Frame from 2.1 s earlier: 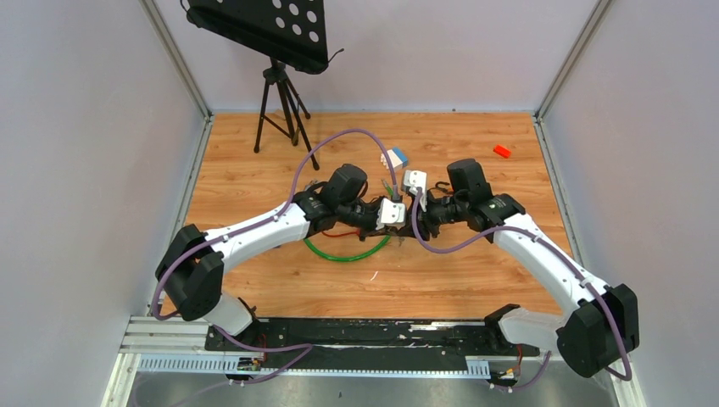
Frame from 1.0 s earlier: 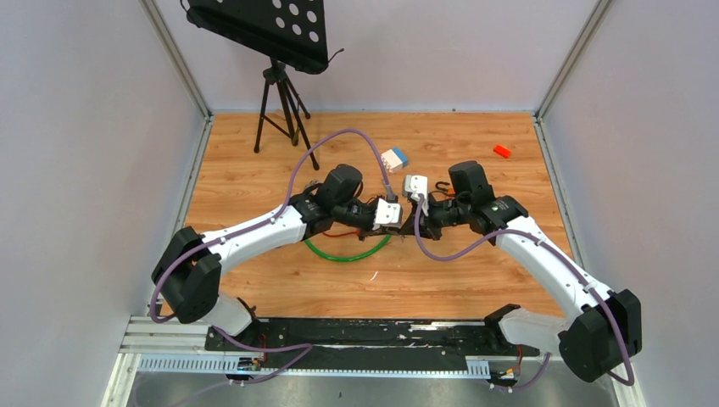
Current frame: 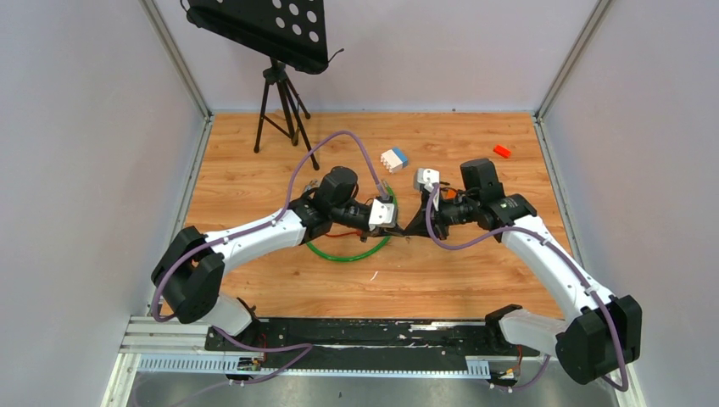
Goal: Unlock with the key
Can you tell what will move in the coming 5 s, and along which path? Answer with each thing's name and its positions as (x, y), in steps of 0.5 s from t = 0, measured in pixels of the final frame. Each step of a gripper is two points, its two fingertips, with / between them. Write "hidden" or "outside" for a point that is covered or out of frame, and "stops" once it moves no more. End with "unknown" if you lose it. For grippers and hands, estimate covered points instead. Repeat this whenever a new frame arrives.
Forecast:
red cable padlock: (344, 228) (344, 228) (344, 228) (344, 228) (344, 228) (344, 228) (344, 228) (347, 233) (349, 239) (348, 253) (350, 260)
small silver key: (407, 237) (408, 235) (409, 232) (411, 228) (413, 224) (415, 225) (417, 227) hidden hidden (374, 273) (372, 274)
robot's left gripper: (403, 234)/(403, 234) (405, 233)/(405, 233) (393, 222)/(392, 238) (359, 190)/(364, 219) (349, 185)/(357, 214) (364, 213)/(359, 238) (362, 222)/(358, 239) (366, 229)/(364, 239) (368, 240)/(362, 251) (363, 258)/(355, 267) (367, 261)/(359, 271)
robot's right gripper: (405, 231)/(405, 230) (406, 228)/(406, 228) (408, 223)/(408, 222) (410, 219)/(410, 219) (411, 217)/(411, 217) (413, 220)/(413, 219) (414, 221)/(414, 220) (411, 226)/(411, 225) (394, 248)/(394, 248) (382, 261)/(382, 261) (372, 269)/(372, 269)

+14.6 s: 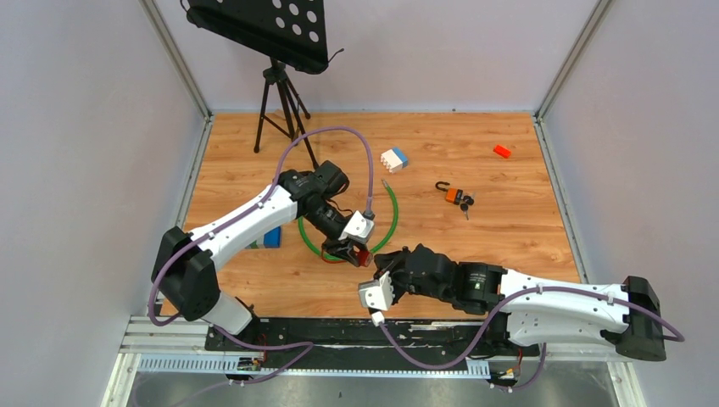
red cable padlock: (346, 255) (348, 254) (349, 247) (343, 229) (342, 230) (344, 237) stops
robot's left gripper: (366, 257)/(360, 266) (370, 254)/(366, 264) (370, 244)/(370, 254) (365, 216)/(368, 226) (359, 222)/(361, 231) (369, 202)/(373, 224) (393, 213)/(391, 234) (399, 227)/(397, 232) (398, 227)/(397, 230) (398, 224)/(398, 224) (393, 223)/(393, 223)
robot's right gripper: (375, 258)/(375, 258) (378, 255)/(377, 254) (381, 247)/(381, 247) (393, 225)/(393, 224) (398, 221)/(398, 220) (401, 214)/(401, 214) stops

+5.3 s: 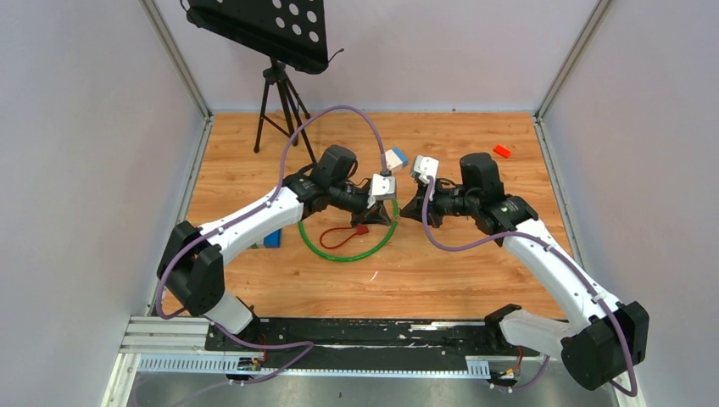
small silver key: (400, 219) (401, 221) (396, 227) (390, 232) (385, 235) stops
robot's left gripper: (390, 223)/(390, 223) (388, 222)/(388, 222) (384, 225)/(384, 225) (379, 233)/(379, 233) stops
robot's right gripper: (401, 212)/(401, 212) (401, 214)/(402, 213) (400, 220)/(404, 206) (396, 224)/(399, 207) (387, 232)/(388, 217) (388, 234)/(389, 223) (389, 237)/(390, 226) (388, 231)/(389, 221) (387, 232)/(387, 227) stops

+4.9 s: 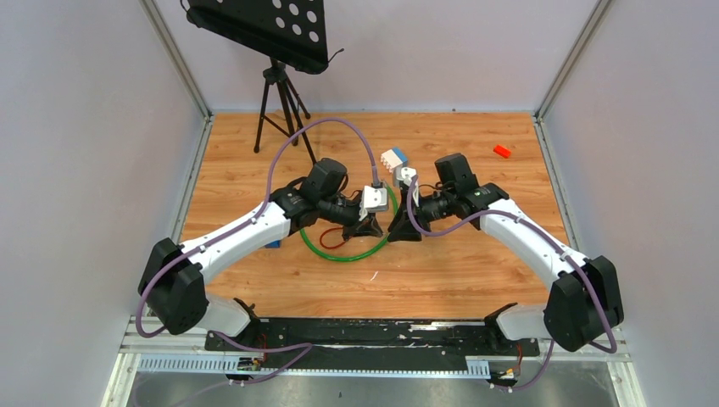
red cable padlock: (344, 236) (344, 236) (344, 236) (344, 236) (344, 236) (344, 236) (344, 236) (344, 235) (347, 225) (350, 216) (343, 228)
small silver key: (385, 236) (385, 238) (386, 240) (389, 241) (394, 237) (408, 228) (413, 230) (416, 230) (413, 229) (409, 227) (385, 234)
robot's left gripper: (382, 236)/(382, 236) (382, 236)/(382, 236) (381, 238)/(381, 238) (382, 241)/(382, 241) (375, 222)/(375, 244) (348, 213)/(354, 237) (355, 214)/(364, 237) (358, 221)/(364, 237) (363, 228)/(365, 237) (368, 200)/(370, 211) (355, 233)/(357, 245)
robot's right gripper: (388, 238)/(388, 231) (388, 236)/(388, 234) (388, 237)/(388, 236) (388, 237)/(388, 237) (391, 233)/(391, 232) (407, 221)/(407, 220) (413, 224)/(413, 223) (414, 223)/(414, 222) (414, 222)/(414, 221) (407, 220)/(408, 220) (386, 228)/(386, 227)

